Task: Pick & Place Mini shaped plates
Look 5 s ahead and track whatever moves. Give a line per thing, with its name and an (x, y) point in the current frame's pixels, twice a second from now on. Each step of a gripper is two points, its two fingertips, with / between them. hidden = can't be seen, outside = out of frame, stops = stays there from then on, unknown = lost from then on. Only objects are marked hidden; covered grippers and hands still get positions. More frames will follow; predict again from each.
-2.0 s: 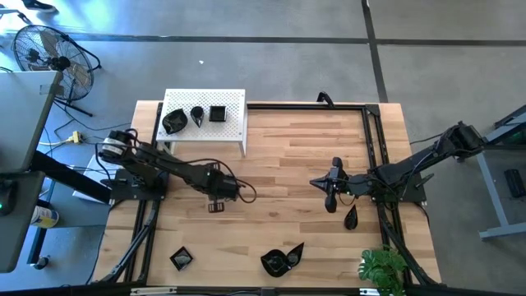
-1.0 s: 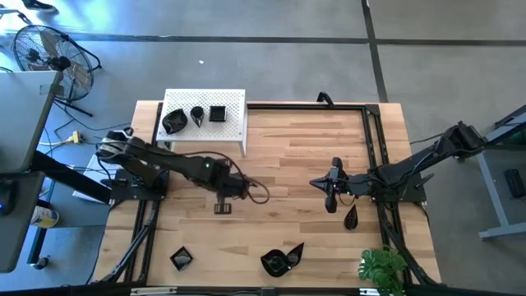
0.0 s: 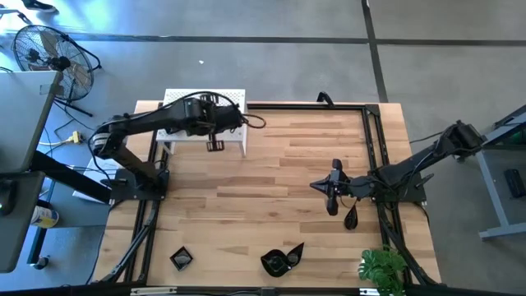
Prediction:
robot's left gripper: (219, 121)/(219, 122) (218, 115)/(218, 115) (217, 117)/(217, 117) (217, 114)/(218, 119) (213, 121)/(214, 126) (245, 167)/(245, 168) (241, 181)/(241, 182) stops
robot's right gripper: (310, 185)/(310, 185) (310, 185)/(310, 185) (310, 184)/(310, 184) (310, 184)/(310, 184) (310, 185)/(310, 185) (309, 190)/(309, 190) (302, 218)/(302, 215) (301, 248)/(301, 244) stops

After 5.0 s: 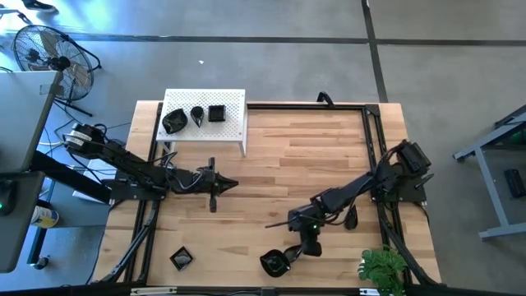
black teardrop mini plate: (293, 252) (286, 223) (250, 189) (250, 187) (250, 187) (250, 187) (250, 187) (250, 187) (250, 187) (249, 187) (243, 178)
robot's right gripper: (302, 246)/(302, 246) (297, 220)/(297, 220) (260, 196)/(260, 196) (254, 188)/(255, 188) (262, 190)/(263, 190) (272, 181)/(272, 181) (288, 179)/(288, 179) (298, 178)/(298, 178) stops

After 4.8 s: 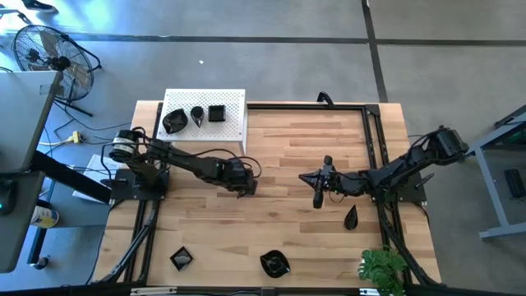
black teardrop mini plate: (249, 187) (233, 166) (218, 146) (196, 113) (190, 110) (193, 111) (196, 113) stops
robot's left gripper: (242, 185)/(242, 185) (238, 179)/(238, 179) (215, 144)/(215, 144) (190, 114)/(190, 114) (187, 115)/(187, 115) (191, 116)/(191, 116) (192, 118)/(193, 117) (190, 107)/(194, 104) (202, 105)/(203, 105) (233, 145)/(233, 145) (237, 172)/(237, 172)
robot's right gripper: (299, 177)/(299, 177) (299, 177)/(299, 177) (299, 177)/(299, 177) (299, 177)/(299, 177) (298, 179)/(298, 179) (298, 180)/(298, 180) (298, 181)/(298, 181) (298, 181)/(298, 181) (298, 181)/(298, 181) (299, 179)/(299, 179) (299, 192)/(299, 192)

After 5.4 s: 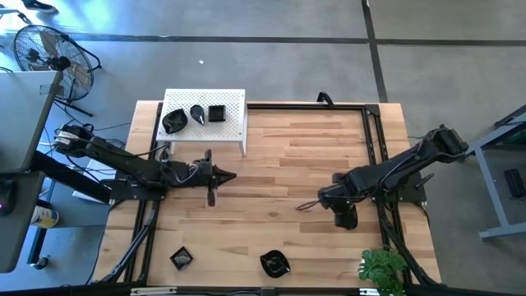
black teardrop mini plate: (351, 218) (351, 218) (351, 218) (351, 219) (337, 223) (301, 213) (265, 193) (255, 192) (249, 192) stops
robot's right gripper: (335, 209)/(335, 205) (348, 215)/(347, 211) (350, 218)/(348, 214) (351, 218)/(350, 216) (349, 219)/(349, 219) (298, 217)/(298, 217) (266, 191)/(266, 191) (259, 190)/(259, 190) (255, 193)/(255, 193) (252, 194)/(255, 193) (259, 198)/(260, 198)

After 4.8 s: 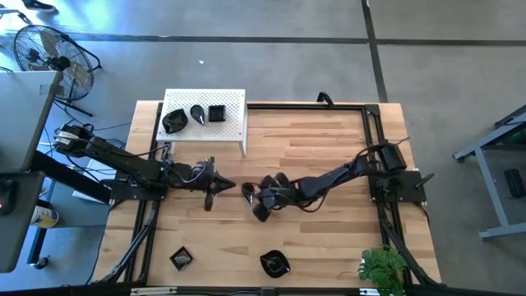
black teardrop mini plate: (248, 192) (248, 192) (248, 192) (248, 192) (248, 193) (247, 193) (245, 194) (237, 184) (216, 152) (201, 122) (197, 116)
robot's left gripper: (236, 185)/(236, 185) (240, 182)/(240, 182) (240, 190)/(245, 192) (239, 190)/(244, 191) (240, 190)/(245, 191) (243, 191)/(243, 191) (240, 191)/(240, 191) (237, 185)/(237, 185) (209, 146)/(209, 146) (191, 116)/(191, 116) (188, 115)/(188, 115)
robot's right gripper: (256, 198)/(258, 195) (267, 197)/(267, 197) (294, 182)/(294, 182) (305, 179)/(305, 179) (305, 179)/(305, 179) (305, 179)/(305, 179) (305, 179)/(305, 179) (305, 179)/(305, 179) (305, 179)/(305, 179) (304, 181)/(304, 181) (304, 187)/(304, 187)

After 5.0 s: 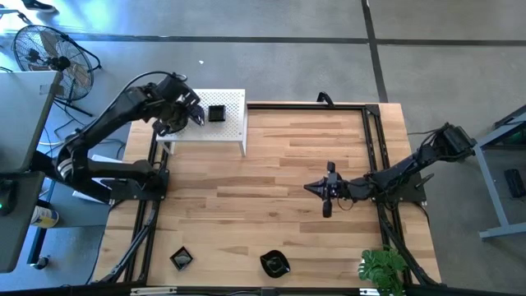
robot's left gripper: (188, 115)/(188, 115) (189, 117)/(189, 117) (189, 113)/(189, 113) (191, 113)/(192, 112) (190, 106)/(193, 104) (211, 111)/(211, 111) (238, 154)/(238, 154) (246, 182)/(246, 182) (249, 187)/(249, 187) stops
robot's right gripper: (304, 187)/(304, 187) (304, 187)/(304, 187) (304, 186)/(304, 186) (304, 186)/(304, 186) (304, 186)/(304, 186) (304, 188)/(304, 188) (299, 193)/(299, 192) (285, 228)/(286, 224) (279, 258)/(280, 252) (281, 258)/(282, 253) (282, 257)/(282, 256)

